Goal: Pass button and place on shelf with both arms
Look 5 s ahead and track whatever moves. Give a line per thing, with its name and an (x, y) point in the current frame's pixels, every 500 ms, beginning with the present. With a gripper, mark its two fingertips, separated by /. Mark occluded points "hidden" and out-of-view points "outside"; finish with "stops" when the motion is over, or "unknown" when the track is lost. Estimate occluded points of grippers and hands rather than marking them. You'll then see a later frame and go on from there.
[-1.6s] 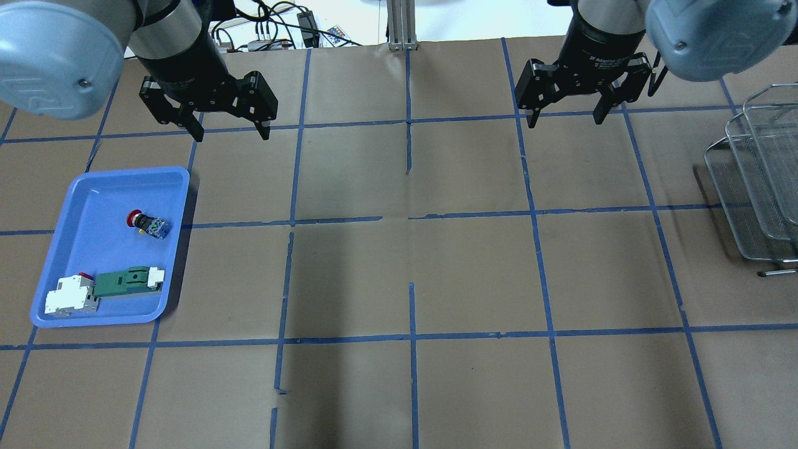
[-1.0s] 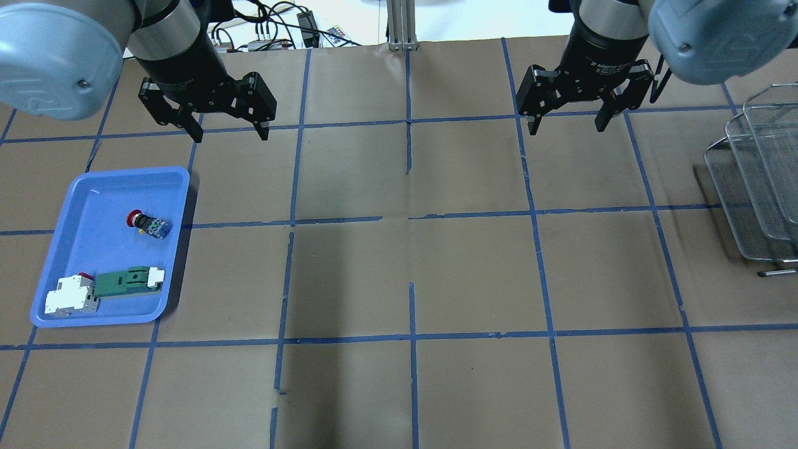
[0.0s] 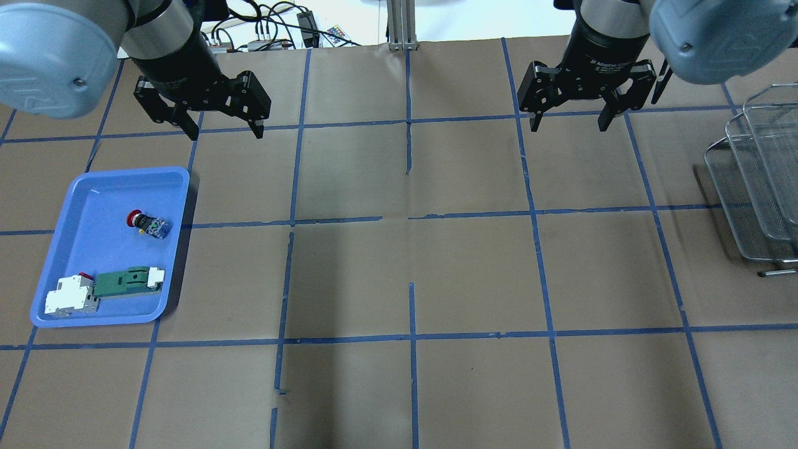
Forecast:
robot's left gripper: (199, 135)/(258, 133) (184, 127)/(235, 137) (151, 137)/(186, 164) (132, 136)/(133, 178) (123, 154)/(105, 195) (146, 168)/(123, 205) (150, 187)/(130, 224) (149, 201)/(128, 237) (153, 206)/(132, 242) (151, 210)/(138, 234) (147, 206)/(141, 219)
robot's right gripper: (536, 129)/(599, 128) (543, 119)/(607, 117) (544, 118)/(608, 115) (540, 119)/(604, 117) (540, 118)/(604, 116) (541, 121)/(604, 119) (543, 120)/(607, 119) stops

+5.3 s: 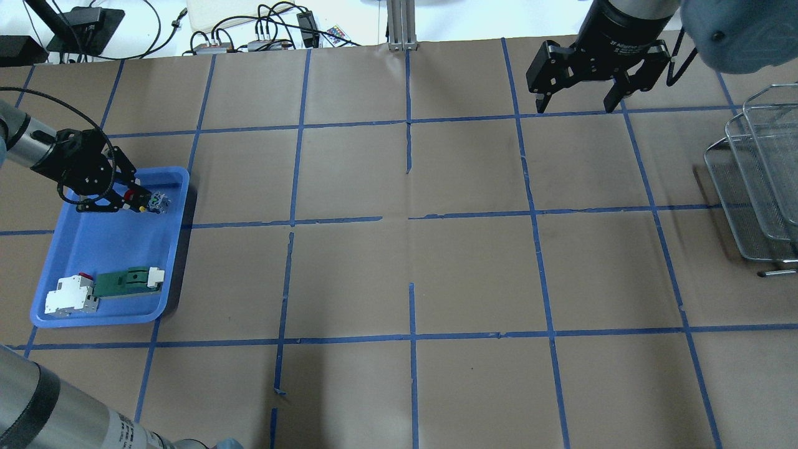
red-capped push button: (148, 201) (205, 177) (275, 153) (343, 132) (403, 120) (447, 112) (472, 108) (482, 106) (485, 104) (489, 104) (509, 107)
robot's left gripper: (148, 195)/(142, 208) (196, 169)/(191, 183) (263, 148)/(259, 162) (346, 129)/(345, 143) (409, 116)/(409, 132) (442, 107)/(443, 124) (465, 110)/(467, 127) (470, 107)/(472, 125) (473, 104)/(475, 122) (467, 91)/(473, 125) (427, 73)/(439, 121)
robot's right gripper: (542, 110)/(605, 109) (543, 122)/(592, 97) (534, 123)/(560, 84) (526, 139)/(518, 89) (511, 147)/(494, 95) (497, 144)/(482, 90) (487, 140)/(480, 88) (488, 141)/(482, 92) (485, 132)/(483, 107) (490, 131)/(487, 108) (507, 134)/(505, 111)

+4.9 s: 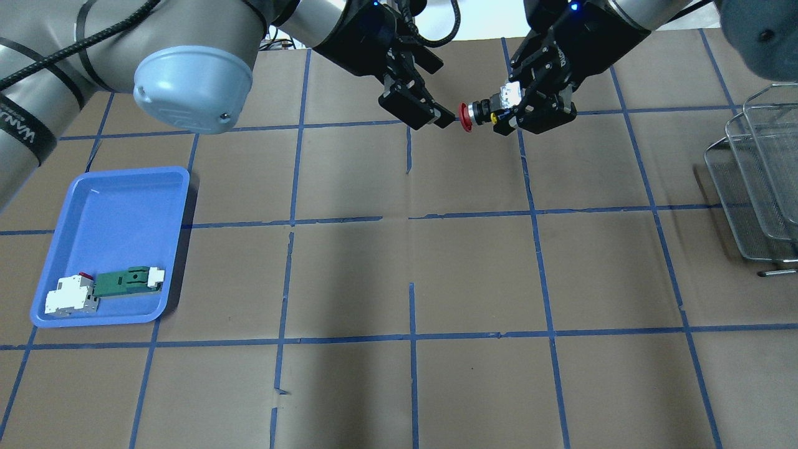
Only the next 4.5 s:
red-capped push button: (491, 107) (611, 105) (749, 112) hidden (797, 138) hidden hidden hidden hidden hidden
robot's left gripper: (439, 72)/(450, 122) (332, 77)/(358, 112) (259, 88)/(307, 106) (219, 126)/(276, 138) (203, 139)/(263, 149) (191, 146)/(256, 147) (190, 154)/(256, 154) stops
robot's right gripper: (497, 133)/(495, 111) (618, 123)/(619, 102) (763, 123)/(766, 104) outside outside outside (771, 149)/outside (623, 147)/(675, 128) (550, 128)/(616, 123) (552, 123)/(622, 127)

